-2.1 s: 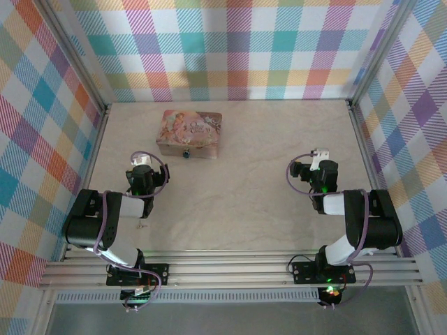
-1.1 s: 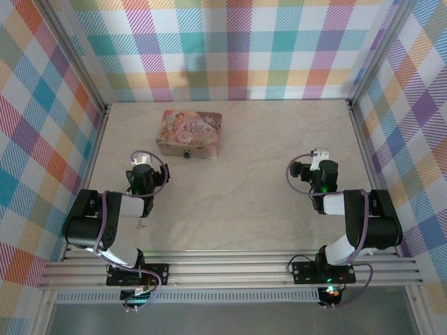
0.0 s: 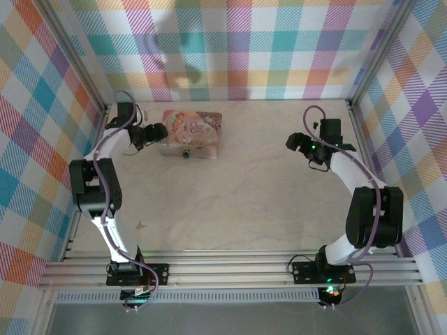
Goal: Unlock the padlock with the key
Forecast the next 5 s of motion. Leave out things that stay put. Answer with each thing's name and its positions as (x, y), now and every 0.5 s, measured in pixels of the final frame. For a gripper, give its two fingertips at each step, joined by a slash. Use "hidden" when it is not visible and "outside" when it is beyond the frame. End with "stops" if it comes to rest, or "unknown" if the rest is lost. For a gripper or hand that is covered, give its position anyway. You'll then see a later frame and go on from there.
pink illustrated tin box: (189, 134) (215, 142) (241, 149) (255, 155) (266, 146) (270, 144) (272, 147) stops
small blue padlock: (186, 154) (211, 162) (237, 170) (254, 177) (264, 166) (266, 162) (267, 167) hidden hidden hidden hidden
robot's left gripper: (149, 142)/(164, 135) (167, 144)/(174, 140) (212, 159)/(220, 157) (225, 164)/(233, 162) (235, 154)/(243, 152) (236, 148)/(250, 146) (235, 143)/(251, 141) (197, 155)/(214, 152) (132, 214)/(143, 203) (135, 229)/(142, 221) (139, 227)/(144, 221)
robot's right gripper: (290, 143)/(308, 152) (278, 147)/(294, 158) (258, 147)/(273, 156) (272, 155)/(286, 162) (279, 141)/(293, 147) (279, 140)/(298, 149) (283, 137)/(305, 145) (280, 150)/(299, 158) (243, 170)/(263, 172) (231, 174)/(252, 174) (232, 174)/(253, 173)

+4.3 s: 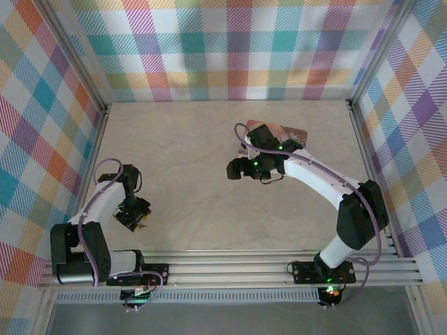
small silver keys on a ring: (140, 225) (140, 225) (140, 225) hidden hidden (251, 185) stops
robot's left gripper: (136, 227)/(143, 220) (136, 228)/(144, 220) (142, 225)/(143, 224) (176, 202)/(177, 201) (222, 188)/(234, 187) (212, 197)/(224, 195) (205, 206)/(216, 202) (211, 202)/(223, 199) (245, 183)/(253, 182) stops
robot's right gripper: (231, 175)/(251, 175) (232, 174)/(252, 174) (235, 174)/(256, 175) (237, 175)/(258, 178) (256, 179)/(272, 186) (251, 185)/(258, 186) (251, 182)/(257, 181) (250, 195)/(252, 194) (282, 183)/(286, 185) (285, 192)/(290, 194) (283, 192)/(288, 194)

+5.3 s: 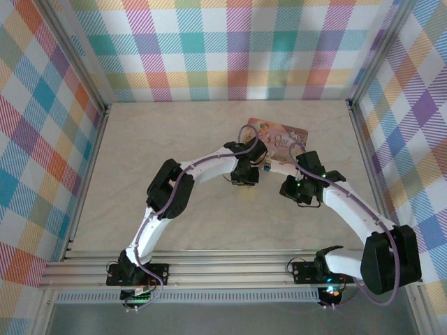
small silver keys on a ring: (249, 185) hidden hidden hidden hidden (242, 162) (240, 165) (238, 168) (238, 169) (239, 165) (234, 143)
robot's left gripper: (248, 184)/(250, 184) (247, 186)/(249, 186) (244, 182)/(244, 182) (240, 154)/(240, 154) (238, 156)/(238, 156) (241, 158)/(241, 158) (235, 153)/(242, 153) (230, 141)/(240, 150) (235, 158)/(242, 164) (243, 163)/(243, 163) (221, 147)/(221, 147)
robot's right gripper: (283, 192)/(287, 194) (282, 190)/(286, 193) (278, 186)/(283, 189) (258, 168)/(268, 165) (238, 169)/(247, 160) (242, 165)/(242, 164) (241, 170)/(241, 169) (239, 171)/(239, 170) (239, 169)/(239, 169) (243, 172)/(244, 169) (248, 155)/(259, 155)

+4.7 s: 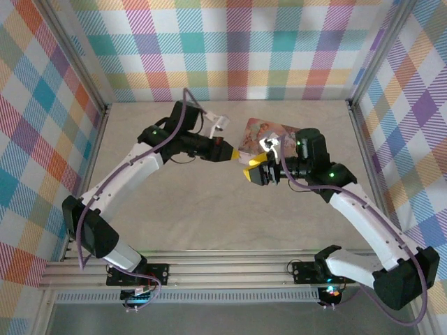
small silver keys on a ring: (241, 157) (229, 134) (233, 131) (238, 132) (239, 134) (240, 135) (241, 136) (242, 132) (248, 133) (251, 136) (254, 135)
robot's left gripper: (235, 155)/(235, 155) (223, 136)/(223, 136) (230, 132)/(230, 132) (235, 135)/(235, 135) (239, 135)/(239, 135) (241, 139)/(241, 139) (235, 140)/(240, 137) (240, 131)/(244, 129) (241, 133)/(245, 132) (247, 135)/(249, 135) (251, 137)/(254, 136)
robot's right gripper: (245, 171)/(250, 163) (246, 150)/(255, 154) (243, 130)/(250, 139) (244, 123)/(247, 132) (239, 127)/(240, 131) (239, 128)/(239, 128) (243, 124)/(243, 124) (244, 128)/(244, 128) (247, 127)/(247, 127) stops

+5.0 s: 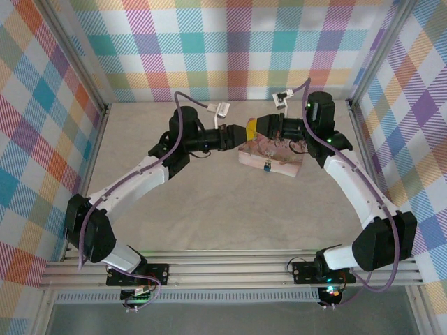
small silver keys on a ring: (254, 135) (254, 136) (244, 140) (239, 142) (239, 141) (239, 140) (239, 141) (234, 143) (230, 142) (242, 144) (241, 146)
robot's left gripper: (251, 137)/(254, 135) (253, 136)/(253, 136) (239, 139)/(239, 139) (236, 141)/(236, 141) (236, 140)/(236, 140) (237, 138)/(237, 138) (237, 140)/(237, 140) (221, 145)/(228, 143) (222, 140)/(228, 140) (236, 142)/(241, 143) (235, 144)/(239, 145)
robot's right gripper: (249, 125)/(249, 125) (248, 125)/(250, 127) (250, 126)/(254, 132) (245, 130)/(246, 133) (242, 132)/(243, 135) (241, 135)/(241, 135) (241, 136)/(241, 137) (245, 133)/(245, 133) (248, 139)/(248, 138) (245, 141)/(245, 141) (242, 141)/(242, 141)

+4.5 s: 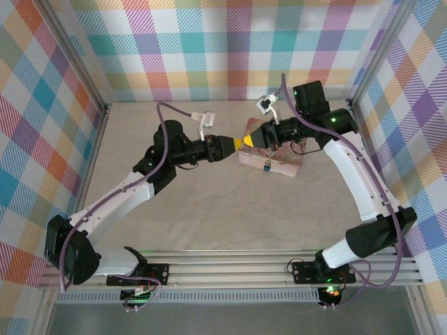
small silver keys on a ring: (242, 144) (241, 146) (240, 147) (240, 148) (242, 147) (243, 147) (240, 150) (236, 154) (232, 161) (227, 171) (224, 179)
robot's left gripper: (236, 142)/(241, 143) (235, 144)/(239, 145) (236, 146)/(239, 147) (237, 147)/(238, 147) (238, 146)/(241, 147) (241, 147)/(243, 147) (240, 147)/(240, 147) (237, 149)/(237, 149) (226, 162)/(226, 162) (225, 171)/(225, 171) (223, 178)/(223, 178)
robot's right gripper: (245, 141)/(245, 141) (242, 141)/(242, 141) (242, 140)/(242, 140) (243, 142)/(243, 142) (243, 145)/(244, 145) (244, 143)/(244, 142) (244, 141)/(244, 141) (243, 140)/(247, 139) (260, 151)/(268, 153) (264, 169)/(275, 172) (261, 171)/(274, 174)

